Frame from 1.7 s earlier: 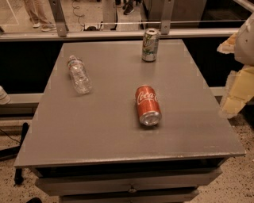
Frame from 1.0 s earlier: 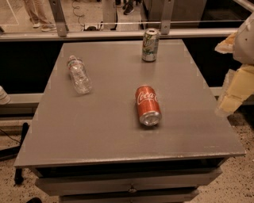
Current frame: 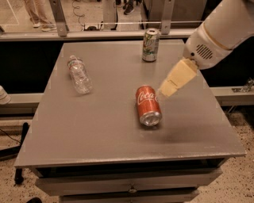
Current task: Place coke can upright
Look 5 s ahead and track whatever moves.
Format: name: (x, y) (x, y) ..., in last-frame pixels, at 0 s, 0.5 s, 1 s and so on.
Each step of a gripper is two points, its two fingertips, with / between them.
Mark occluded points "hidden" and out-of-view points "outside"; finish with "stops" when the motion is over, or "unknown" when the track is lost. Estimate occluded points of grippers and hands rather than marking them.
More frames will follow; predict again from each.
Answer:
red Coca-Cola can: (148, 105) (148, 105) (148, 105) (148, 105) (148, 105) (147, 106) (149, 102) (154, 92) (155, 80) (155, 72) (159, 68)
robot gripper: (160, 96)/(187, 57) (144, 99)/(179, 66) (132, 101)/(177, 78) (124, 101)/(176, 85) (120, 104)/(172, 92) (125, 108)/(163, 99) (134, 104)/(161, 97) (140, 92)/(163, 85) (142, 78)/(161, 72) (143, 68)/(159, 63) (148, 61)/(161, 56)

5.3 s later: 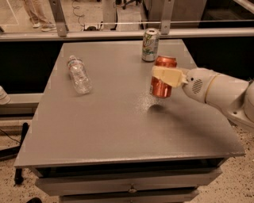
red Coca-Cola can: (163, 77) (149, 81) (120, 76) (120, 77) (120, 78) (121, 82) (122, 87) (124, 94) (126, 95) (129, 95) (133, 94)
robot gripper: (153, 71)/(165, 65) (138, 80)/(155, 68) (106, 79)/(128, 59) (107, 81)/(128, 59) (107, 82)/(127, 60) (109, 87)/(128, 66) (111, 92)/(129, 72) (113, 98)/(131, 79) (115, 98)/(133, 80) (119, 101)/(141, 79) (124, 108)/(156, 74)

